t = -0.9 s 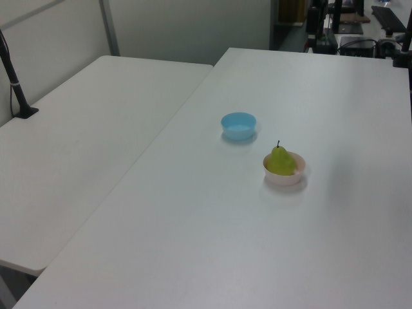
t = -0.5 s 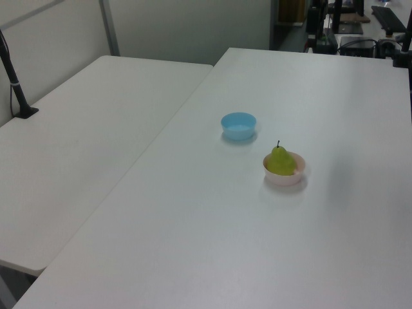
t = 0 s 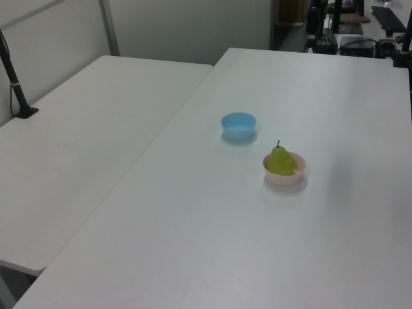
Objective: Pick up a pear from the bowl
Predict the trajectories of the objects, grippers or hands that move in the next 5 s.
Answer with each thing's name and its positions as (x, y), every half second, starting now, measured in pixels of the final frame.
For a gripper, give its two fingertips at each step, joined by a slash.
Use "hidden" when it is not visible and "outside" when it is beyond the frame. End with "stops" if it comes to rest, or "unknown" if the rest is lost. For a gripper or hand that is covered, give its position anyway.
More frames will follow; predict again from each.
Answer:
green pear: (281, 163) (281, 163) (281, 163) (281, 163) (281, 163) (281, 163) (281, 160) (285, 146) (290, 123) (299, 105) (302, 116)
gripper: (318, 35)/(312, 47) (314, 50)/(310, 63) (299, 91)/(298, 107) (289, 126)/(289, 143) (288, 144)/(289, 162) (285, 154)/(286, 170) (284, 158)/(285, 170) (288, 142)/(289, 154) (293, 119)/(293, 130) (304, 101)/(301, 110) (307, 113)/(304, 122)

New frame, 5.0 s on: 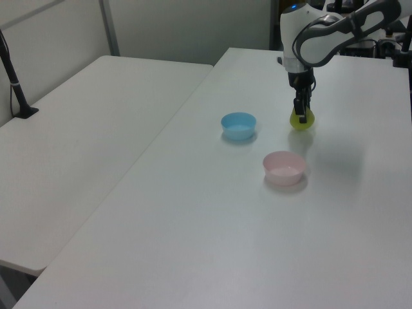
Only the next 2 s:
gripper: (307, 113)/(304, 122) (308, 110)/(303, 124) (308, 88)/(302, 101) (307, 65)/(301, 79) (315, 49)/(308, 63)

